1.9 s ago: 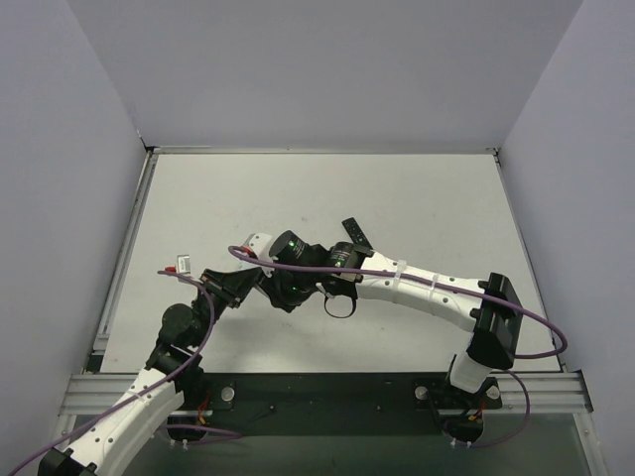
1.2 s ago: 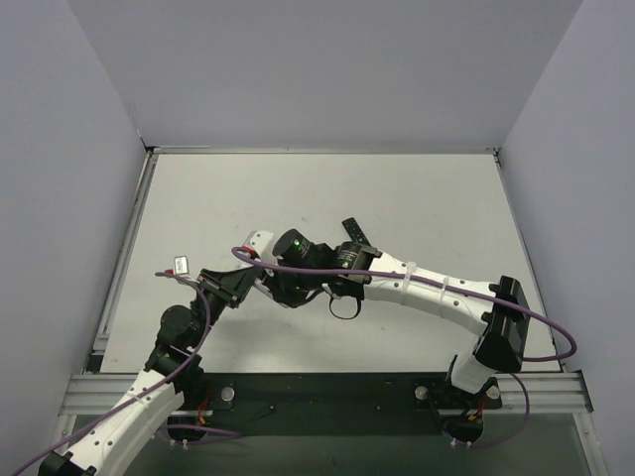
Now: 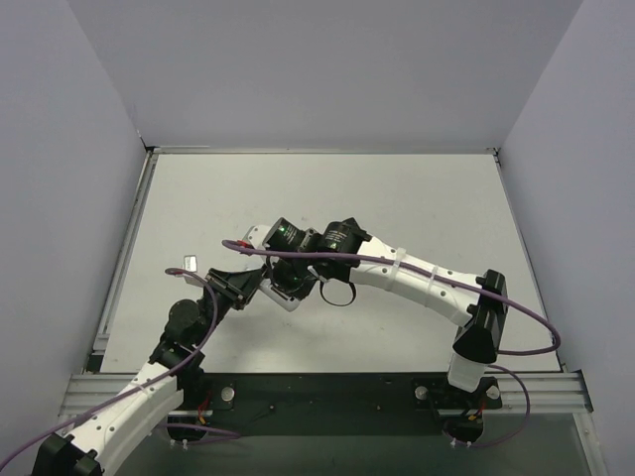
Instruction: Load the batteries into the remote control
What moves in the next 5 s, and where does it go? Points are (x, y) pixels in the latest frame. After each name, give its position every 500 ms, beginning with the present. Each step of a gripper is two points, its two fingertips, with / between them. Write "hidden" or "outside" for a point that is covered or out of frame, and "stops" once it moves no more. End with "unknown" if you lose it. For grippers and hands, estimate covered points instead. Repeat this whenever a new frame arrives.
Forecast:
white remote control: (271, 286) (277, 288) (278, 288) (280, 288) (281, 288) (281, 287) (281, 287) (282, 287) (288, 294) (292, 300) (294, 302)
robot's left gripper: (265, 272)/(265, 269) (272, 274)/(273, 271) (272, 273)/(273, 270) (273, 273)/(273, 270) (274, 272)/(274, 269) (274, 272)/(274, 268) (275, 272)/(275, 269) (273, 271)/(273, 267) (280, 278)/(279, 274) (287, 287)/(288, 283) (288, 288)/(288, 283)
robot's right gripper: (290, 293)/(290, 292) (292, 297)/(293, 296) (293, 302)/(295, 299) (292, 300)/(294, 297) (291, 297)/(292, 296) (289, 295)/(290, 293) (285, 295)/(287, 290) (285, 292)/(290, 282) (321, 299)/(321, 292) (314, 313)/(313, 306) (312, 314)/(311, 310)

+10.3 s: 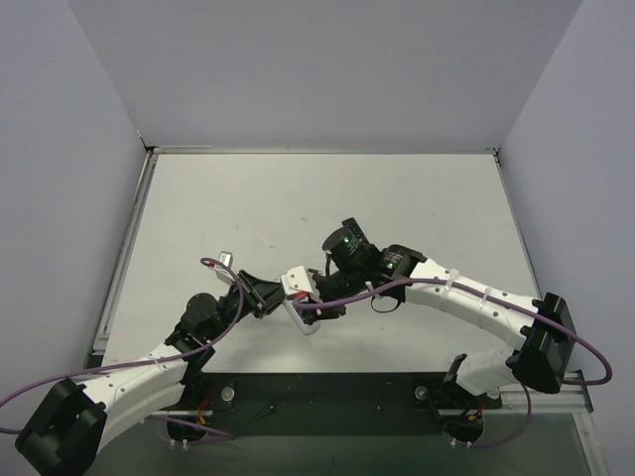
white remote control: (298, 305) (296, 305) (294, 306) (290, 304) (284, 299) (284, 296) (285, 292) (281, 296) (276, 301) stops
robot's left gripper: (294, 289)/(294, 285) (292, 290)/(293, 286) (292, 291)/(293, 288) (285, 287)/(288, 285) (279, 282)/(282, 280) (281, 276)/(282, 276) (281, 274)/(282, 274) (281, 276)/(281, 275) (273, 284)/(276, 284) stops
robot's right gripper: (303, 321)/(302, 319) (300, 321)/(300, 319) (291, 313)/(290, 311) (306, 302)/(309, 287) (329, 299)/(345, 284) (298, 305)/(310, 296) (294, 301)/(297, 298) (293, 303)/(300, 298) (345, 286)/(375, 287) (418, 321)/(450, 339) (430, 328)/(455, 356)

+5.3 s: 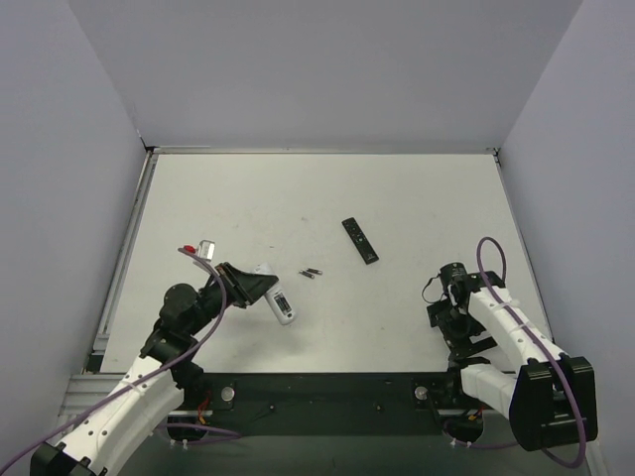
white remote control: (275, 295) (274, 291) (276, 294) (305, 280) (323, 273) (368, 258) (426, 239) (443, 232) (446, 236) stops
robot's left gripper: (272, 277)/(276, 276) (271, 274)/(275, 273) (270, 285)/(274, 282) (303, 264)/(306, 262) (321, 258)/(324, 255) (322, 254)/(332, 251) (384, 270)/(395, 286) (440, 333)/(441, 357) (456, 343)/(454, 363) (462, 350)/(462, 355) (423, 316)/(423, 316)
robot's right gripper: (434, 329)/(450, 359) (447, 314)/(461, 344) (366, 281)/(393, 285) (307, 286)/(330, 272) (314, 287)/(328, 278) (348, 270)/(359, 265) (410, 245)/(424, 245) (425, 237)/(440, 238) (426, 241)/(441, 242) stops

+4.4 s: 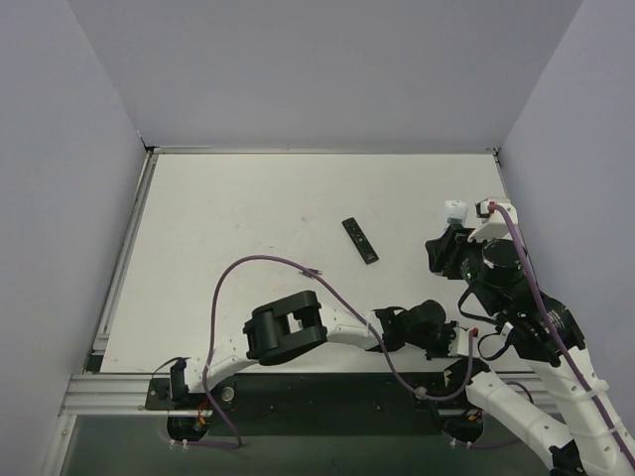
white remote control: (449, 238) (447, 237) (443, 234) (437, 230) (436, 229) (447, 237) (455, 247) (439, 273) (408, 283) (387, 282) (381, 282)
robot's left gripper: (463, 349)/(462, 356) (431, 324)/(431, 324) (419, 303)/(425, 326) (462, 336)/(458, 364) (465, 338)/(462, 364) (453, 303)/(460, 323) (429, 295)/(439, 314) (377, 273)/(394, 288) (363, 261)/(380, 265) (373, 256)/(382, 257) (377, 262)/(381, 262)
robot's right gripper: (429, 242)/(444, 243) (429, 242)/(444, 242) (426, 242)/(442, 242) (419, 235)/(434, 235) (420, 236)/(435, 236) (433, 243)/(449, 243) (439, 256)/(455, 255) (433, 280)/(447, 282) (386, 293)/(398, 291) (371, 294)/(382, 291) (367, 287)/(383, 283)

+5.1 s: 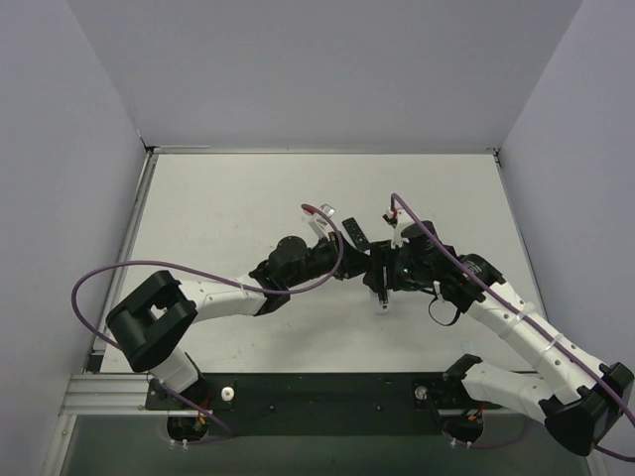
white remote control: (380, 283) (377, 280) (387, 280) (438, 290) (476, 307) (461, 311) (452, 312) (452, 310) (453, 310) (466, 309) hidden
robot's left gripper: (375, 260)/(379, 261) (371, 257)/(375, 257) (373, 256)/(377, 256) (297, 225)/(318, 229) (207, 236)/(241, 242) (200, 245)/(235, 251) (194, 245)/(230, 250) stops
robot's right gripper: (365, 280)/(382, 276) (363, 277)/(379, 273) (366, 275)/(378, 271) (418, 274)/(432, 276) (480, 302)/(491, 311) (456, 305)/(467, 312) (438, 294)/(461, 308) (448, 291)/(469, 306) (451, 300)/(465, 309) (465, 300)/(476, 307) (501, 298)/(515, 300)

